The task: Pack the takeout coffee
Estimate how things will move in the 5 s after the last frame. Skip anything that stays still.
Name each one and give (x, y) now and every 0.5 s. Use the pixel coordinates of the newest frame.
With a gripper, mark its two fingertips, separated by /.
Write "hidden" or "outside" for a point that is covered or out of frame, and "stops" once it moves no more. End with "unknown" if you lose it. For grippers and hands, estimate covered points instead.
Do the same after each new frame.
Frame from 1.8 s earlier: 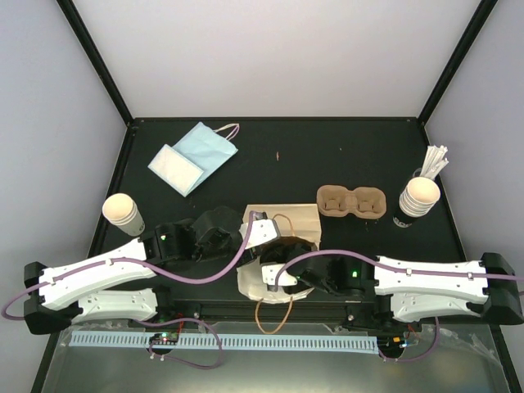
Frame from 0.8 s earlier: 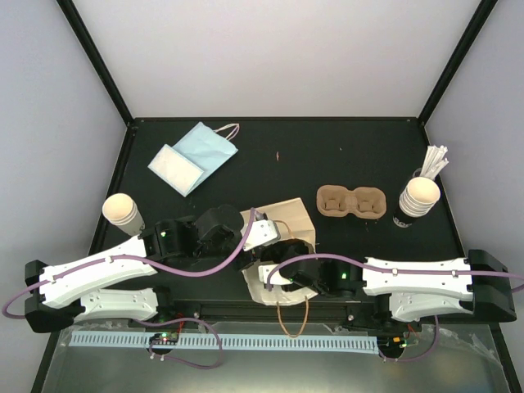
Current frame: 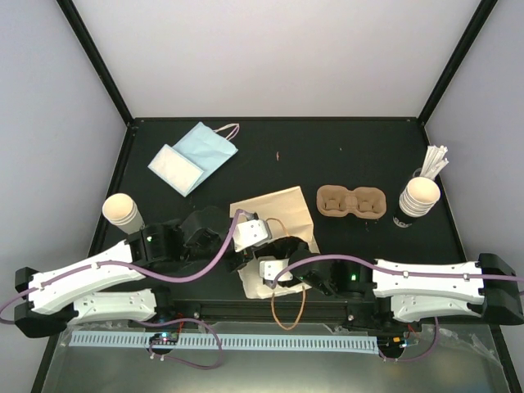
brown paper bag: (274, 243) (274, 241) (274, 246) (276, 253) (276, 259) (273, 259) (271, 258) (268, 257) (271, 257) (271, 259) (273, 262)
robot's left gripper: (266, 244)/(266, 244) (263, 243)/(263, 243) (266, 242)/(266, 242) (266, 227)/(275, 249) (213, 179)/(238, 191) (215, 203)/(235, 203) (230, 210)/(247, 209) (237, 213)/(251, 211) (241, 215)/(253, 214) stops
robot's right gripper: (272, 263)/(272, 240) (269, 264)/(269, 241) (274, 275)/(273, 251) (280, 280)/(280, 256) (276, 277)/(276, 253) (273, 277)/(273, 253) (269, 277)/(269, 253) (266, 276)/(266, 252) (263, 274)/(262, 251) (258, 273)/(257, 250) (266, 280)/(264, 256)

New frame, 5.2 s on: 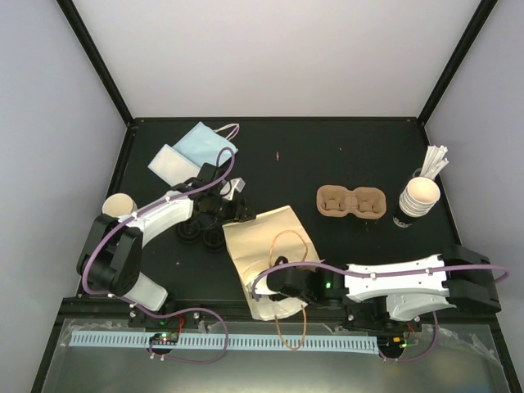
brown paper bag: (272, 261) (271, 259) (269, 258) (268, 253) (269, 246) (266, 237) (262, 232) (261, 230) (260, 228) (262, 229) (266, 232)
robot's left gripper: (244, 219)/(255, 218) (245, 220)/(256, 219) (246, 221)/(256, 220) (246, 221)/(257, 220) (227, 195)/(247, 192) (207, 178)/(229, 178) (198, 183)/(222, 184) (194, 181)/(219, 182) (196, 181)/(221, 182) stops
robot's right gripper: (265, 279)/(263, 256) (259, 269)/(258, 247) (254, 268)/(253, 247) (253, 267)/(252, 245) (257, 260)/(257, 236) (253, 253)/(252, 230) (251, 253)/(249, 230) (249, 250)/(247, 229) (247, 248)/(246, 227) (259, 259)/(258, 228) (263, 256)/(263, 223)

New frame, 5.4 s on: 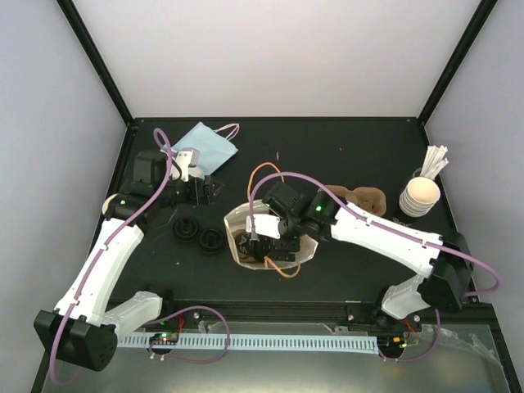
brown paper bag: (269, 234) (275, 225) (276, 220) (277, 222) (277, 223) (277, 223) (276, 222) (267, 218) (262, 215) (263, 218) (263, 213)
black lidded coffee cup: (255, 246) hidden hidden hidden hidden hidden (269, 221) (260, 228) (263, 234) (266, 233) (269, 224)
brown pulp cup carrier: (264, 245) hidden hidden (278, 224) (278, 223) (278, 220) (276, 218) (267, 223) (268, 224) (269, 226) (269, 221)
robot's left gripper: (203, 182)/(225, 184) (213, 178)/(231, 184) (224, 177)/(240, 186) (245, 174)/(259, 189) (251, 179)/(262, 196) (262, 185)/(267, 197) (264, 193)/(264, 193) (251, 196)/(251, 196) (244, 198)/(244, 198) (244, 204)/(244, 204) (235, 202)/(235, 202)
robot's right gripper: (271, 256)/(271, 222) (269, 248)/(270, 212) (262, 239)/(266, 202) (261, 240)/(267, 204) (265, 241)/(272, 204) (266, 239)/(274, 202) (272, 237)/(282, 198) (277, 217)/(298, 182) (267, 192)/(297, 167) (284, 188)/(318, 171) (299, 185)/(335, 171)

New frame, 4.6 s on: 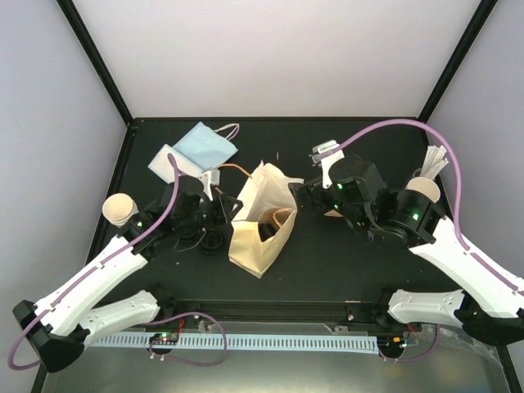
brown paper bag: (264, 219) (263, 212) (263, 210) (263, 210) (264, 210) (264, 212) (254, 228) (257, 245) (265, 244) (270, 244) (272, 244)
black lidded coffee cup: (266, 233) (269, 224) (269, 223) hidden hidden (269, 223) (264, 237) (275, 250) (283, 247) stops
brown pulp cup carrier: (269, 227) (269, 221) (268, 218) (267, 217) (267, 217) (267, 217) (258, 229) (259, 245) (266, 244) stops
robot's left gripper: (241, 205)/(241, 205) (235, 203)/(235, 203) (236, 201)/(236, 201) (236, 201)/(236, 201) (232, 203)/(242, 196) (183, 184)/(205, 181) (162, 153)/(198, 163) (229, 182)/(244, 213) (243, 180)/(255, 212) (256, 190)/(263, 218) (257, 210)/(260, 218)
robot's right gripper: (290, 185)/(325, 170) (297, 189)/(333, 176) (289, 199)/(320, 193) (274, 205)/(304, 200) (292, 194)/(299, 192) (289, 189)/(289, 189) (271, 204)/(271, 204) (273, 214)/(273, 214) stops

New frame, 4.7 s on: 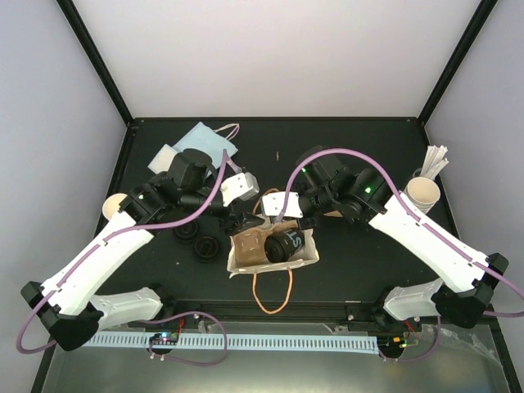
brown paper bag: (272, 245) (272, 243) (271, 230) (269, 213) (265, 209) (267, 215) (270, 222) (273, 230) (275, 233) (273, 236) (272, 237)
black lidded coffee cup: (284, 245) (283, 244) (280, 231) (277, 213) (272, 206) (274, 209) (276, 212) (277, 218) (276, 222) stops
brown pulp cup carrier: (265, 243) (265, 243) (263, 230) (261, 215) (259, 208) (262, 210) (266, 212) hidden hidden hidden hidden
robot's left gripper: (256, 197)/(263, 222) (259, 215)/(259, 215) (254, 200)/(254, 200) (251, 185)/(251, 185) (249, 181)/(249, 181) (254, 187)/(254, 187) (260, 193)/(260, 193) (264, 209)/(264, 209) (266, 220)/(266, 220) (264, 218)/(264, 218) (261, 220)/(261, 220)
robot's right gripper: (274, 215)/(274, 214) (274, 217)/(273, 211) (282, 220)/(288, 184) (288, 219)/(309, 187) (295, 204)/(301, 199) (286, 215)/(286, 215) (290, 231)/(290, 231) (290, 251)/(290, 251) (290, 249)/(290, 249) (277, 247)/(281, 237) (273, 249)/(273, 236)

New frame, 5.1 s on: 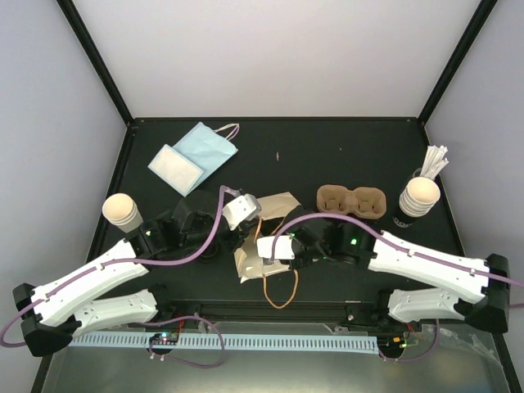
robot's left gripper: (261, 220)/(261, 220) (261, 221)/(261, 221) (263, 225)/(263, 225) (263, 227)/(263, 227) (264, 229)/(264, 229) (264, 230)/(264, 230) (262, 228)/(262, 228) (263, 229)/(263, 229) (262, 230)/(262, 230) (251, 229)/(251, 229) (257, 228)/(257, 228)
robot's right gripper: (275, 250)/(273, 238) (289, 256)/(285, 243) (288, 250)/(285, 236) (286, 246)/(283, 232) (292, 239)/(290, 223) (289, 241)/(287, 223) (287, 252)/(281, 226) (279, 246)/(270, 219) (280, 243)/(269, 218) (273, 235)/(263, 212) (273, 232)/(268, 213)

